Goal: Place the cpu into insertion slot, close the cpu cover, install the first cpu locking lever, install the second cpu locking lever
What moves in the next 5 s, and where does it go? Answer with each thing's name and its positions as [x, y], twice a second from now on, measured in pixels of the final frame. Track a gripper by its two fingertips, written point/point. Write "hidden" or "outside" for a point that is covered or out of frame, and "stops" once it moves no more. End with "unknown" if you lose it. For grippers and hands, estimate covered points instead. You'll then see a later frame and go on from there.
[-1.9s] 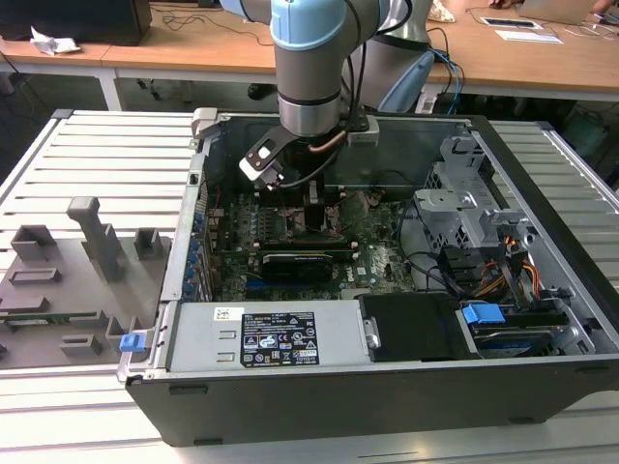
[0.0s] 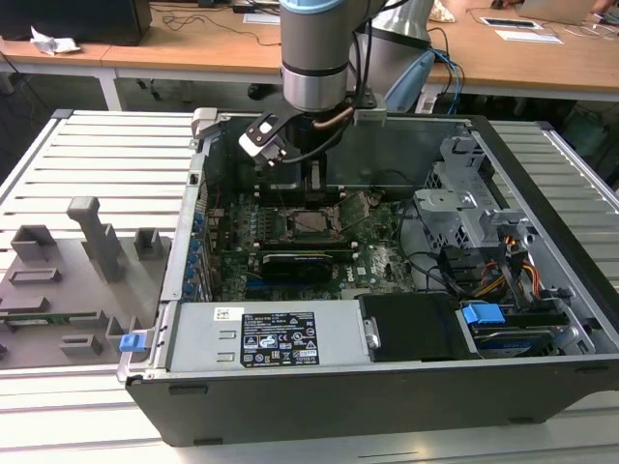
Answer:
gripper: [312, 209]/[312, 209] [312, 207]/[312, 206] [313, 204]/[313, 204] [313, 200]/[313, 199] [314, 195]/[314, 195] [320, 194]/[320, 193] [327, 193]/[327, 193] [334, 193]/[334, 193] [341, 193]/[341, 193] [348, 193]/[348, 192] [354, 192]/[354, 192]

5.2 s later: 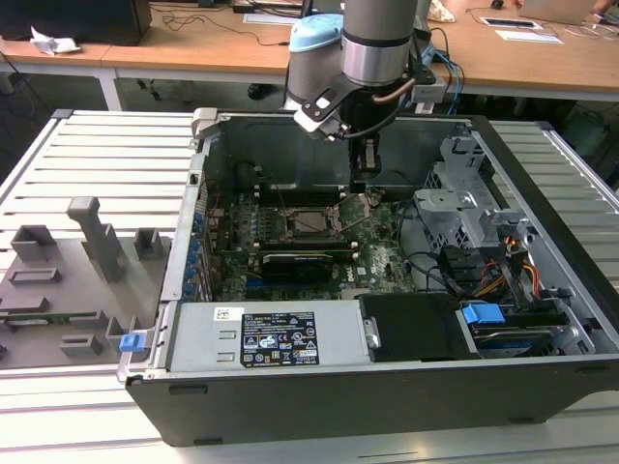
gripper: [357, 192]/[357, 192] [362, 192]/[362, 192] [366, 192]/[366, 192] [370, 192]/[370, 192] [379, 198]/[378, 198] [380, 202]/[380, 202] [377, 205]/[377, 205] [371, 205]/[371, 205] [368, 205]/[367, 205] stops

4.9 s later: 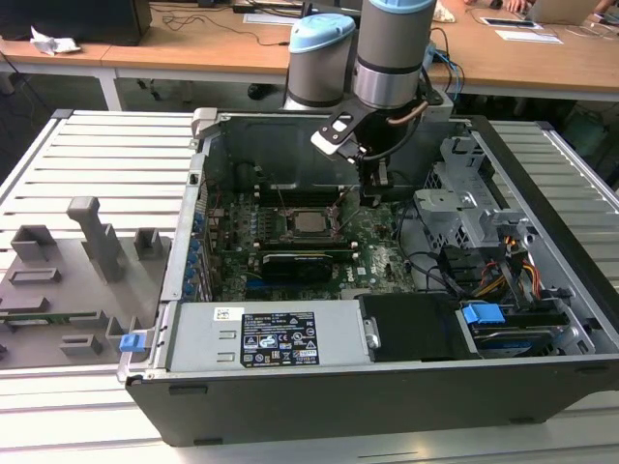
metal CPU socket cover: [345, 208] [344, 207] [342, 207] [340, 206] [339, 206] [337, 206] [336, 206] [335, 206] [334, 206] [333, 206] [322, 213]
gripper: [365, 205]/[365, 205] [364, 205]/[364, 205] [362, 205]/[362, 205] [360, 205]/[360, 205] [358, 205]/[358, 205] [355, 205]/[354, 205] [352, 205]/[352, 205] [351, 205]/[350, 205] [349, 205]/[349, 205] stops

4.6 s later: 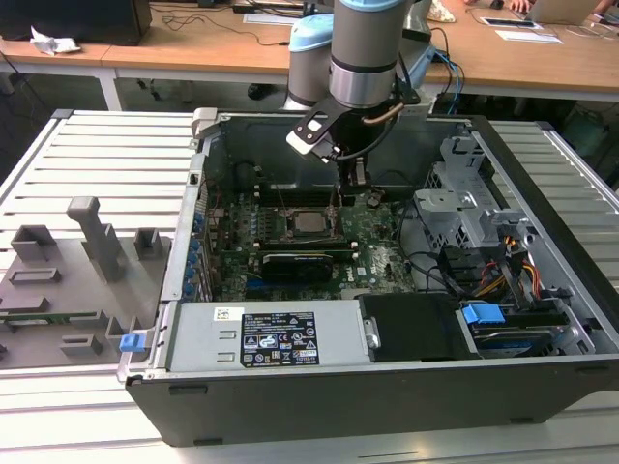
metal CPU socket cover: [333, 206] [319, 215] [311, 220] stops
gripper: [346, 205]/[346, 205] [344, 205]/[343, 205] [341, 205]/[341, 205] [338, 205]/[338, 205] [336, 205]/[336, 205] [334, 205]/[334, 205] [331, 205]/[331, 205] [328, 205]/[328, 205] [326, 205]/[325, 205] [322, 205]/[322, 205] [318, 206]/[318, 205]

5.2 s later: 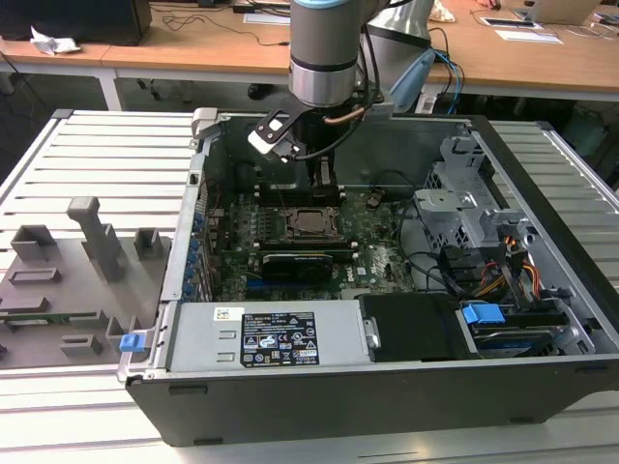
gripper: [317, 206]/[317, 205] [311, 207]/[311, 206] [309, 207]/[309, 206] [306, 207]/[306, 206] [306, 199]/[306, 199] [308, 182]/[308, 182] [308, 174]/[308, 174] stops

